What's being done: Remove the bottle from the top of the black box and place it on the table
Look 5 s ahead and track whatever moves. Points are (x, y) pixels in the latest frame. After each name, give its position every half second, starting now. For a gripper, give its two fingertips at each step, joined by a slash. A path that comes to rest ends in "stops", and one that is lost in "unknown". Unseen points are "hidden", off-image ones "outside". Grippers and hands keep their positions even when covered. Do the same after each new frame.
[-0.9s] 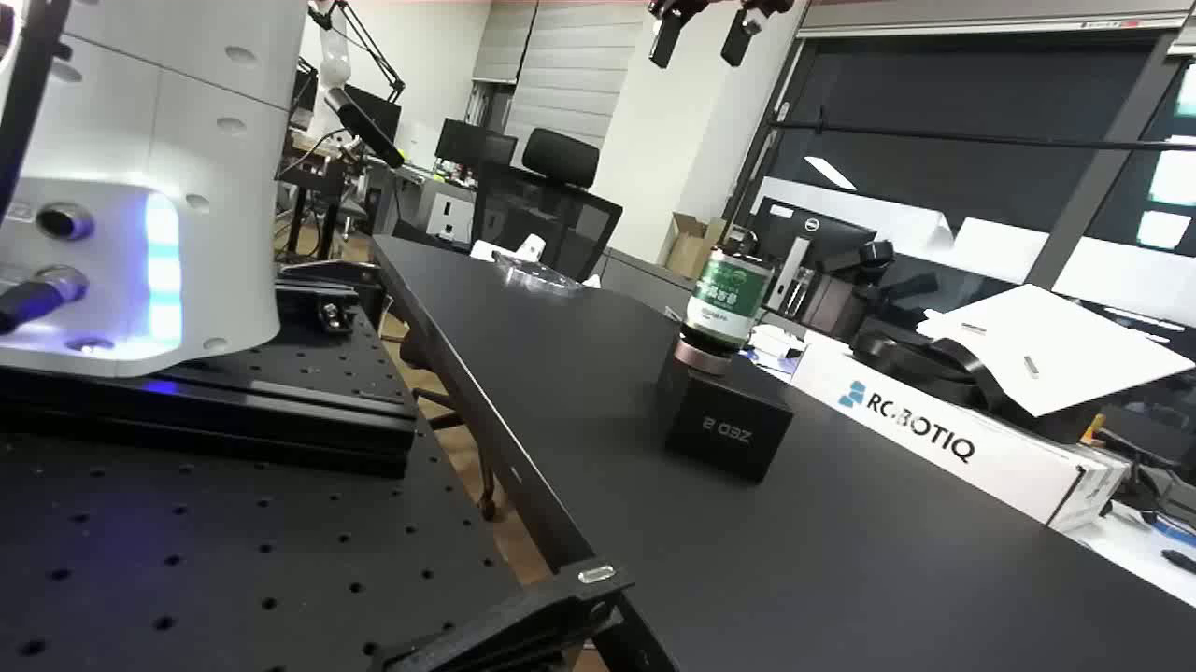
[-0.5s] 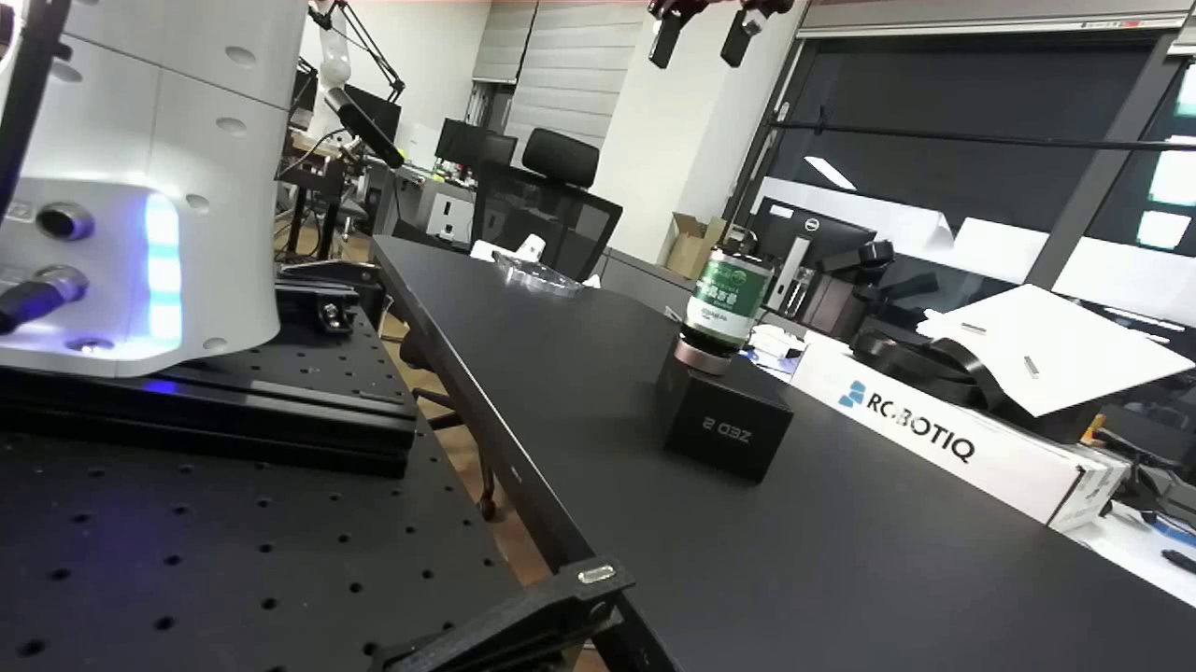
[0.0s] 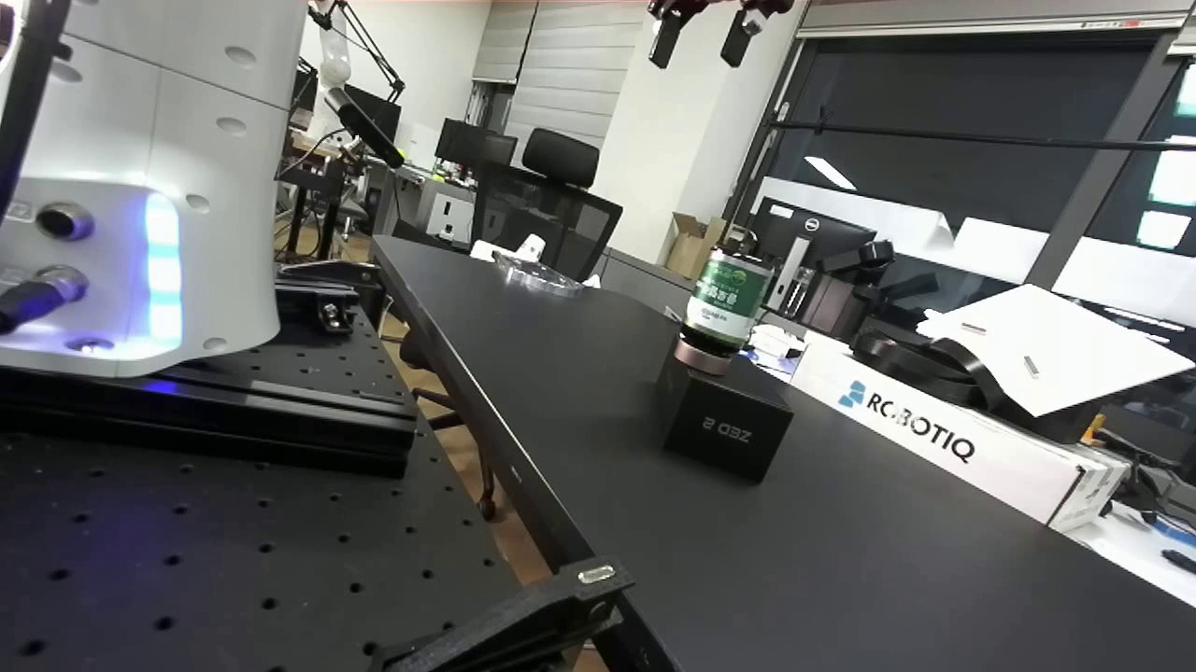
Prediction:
bottle with green and white label: (723, 308) (723, 308) (723, 308) (723, 308) (723, 308) (723, 308) (723, 308) (723, 308) (723, 302) (723, 278) (723, 255)
black two-finger gripper: (660, 63)/(731, 62) (665, 67)/(734, 65) (734, 110)/(785, 105) (759, 160)/(793, 159) (777, 211)/(794, 215) (744, 232)/(756, 241) (732, 244)/(747, 254) (731, 251)/(751, 260) (730, 252)/(754, 261) (726, 235)/(749, 246) (722, 219)/(744, 230)

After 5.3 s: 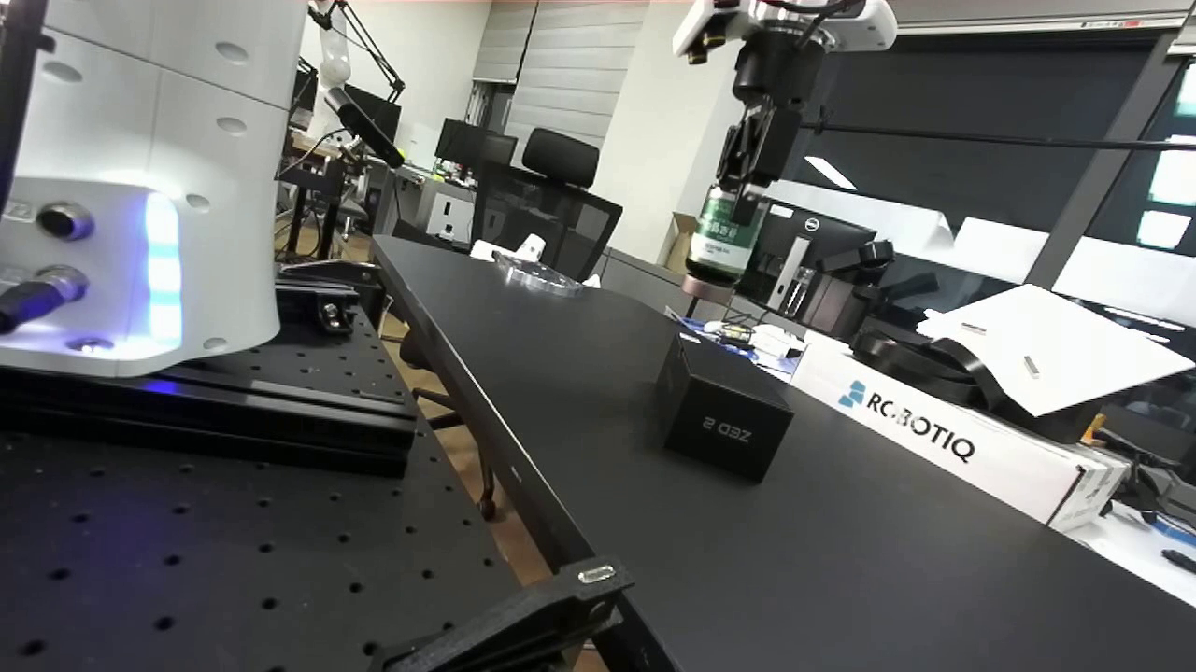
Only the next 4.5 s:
bottle with green and white label: (723, 243) (691, 217) (659, 191) (655, 192) (670, 211) (658, 243) (642, 276) (630, 301) stops
black two-finger gripper: (720, 211)/(742, 222) (687, 184)/(714, 199) (654, 158)/(686, 175) (649, 159)/(684, 177) (662, 182)/(697, 198) (649, 218)/(683, 233) (634, 251)/(666, 266) (622, 275)/(657, 289) (620, 266)/(659, 283) (626, 245)/(662, 265)

